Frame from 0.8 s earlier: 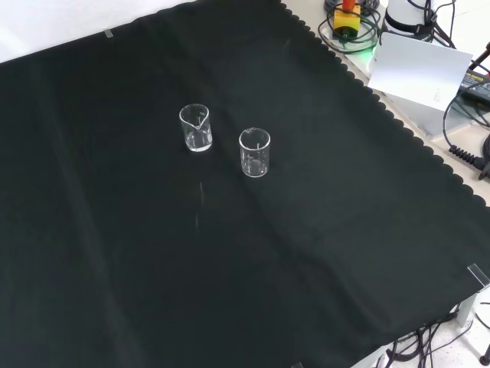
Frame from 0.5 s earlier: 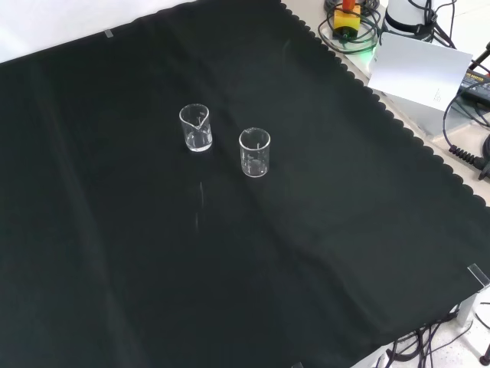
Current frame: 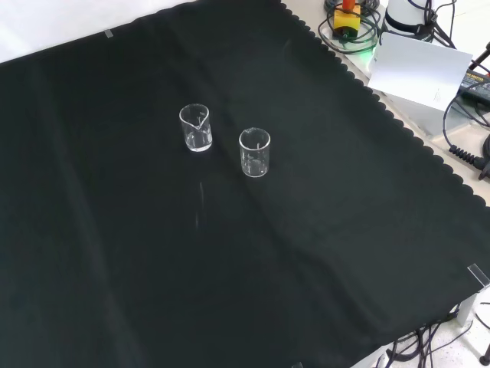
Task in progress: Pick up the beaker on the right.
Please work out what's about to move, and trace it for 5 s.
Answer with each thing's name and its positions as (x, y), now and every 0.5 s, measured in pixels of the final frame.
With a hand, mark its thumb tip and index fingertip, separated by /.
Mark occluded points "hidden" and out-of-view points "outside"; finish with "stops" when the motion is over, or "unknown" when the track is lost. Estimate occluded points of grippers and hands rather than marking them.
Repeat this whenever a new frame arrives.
white and black robot hand: outside outside outside (217, 41)/(162, 29) (212, 52)/(157, 39) (210, 70)/(156, 61) (212, 88)/(158, 84) (215, 96)/(161, 94) (216, 103)/(161, 106) (217, 111)/(161, 116) (216, 116)/(163, 120)

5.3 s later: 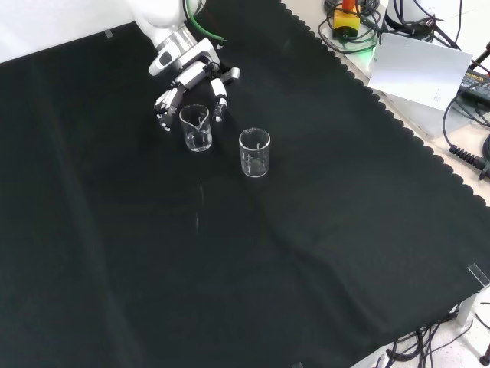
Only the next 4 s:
clear glass beaker with spout: (196, 128) (196, 128) (196, 128) (196, 128) (196, 128) (197, 128) (198, 126) (195, 108) (197, 92)
white and black robot hand: (217, 120)/(166, 125) (217, 123)/(168, 128) (217, 128)/(171, 133) (215, 130)/(173, 136) (215, 131)/(175, 137) (216, 134)/(180, 139) (219, 134)/(182, 136) (217, 118)/(178, 117) (220, 103)/(178, 102)

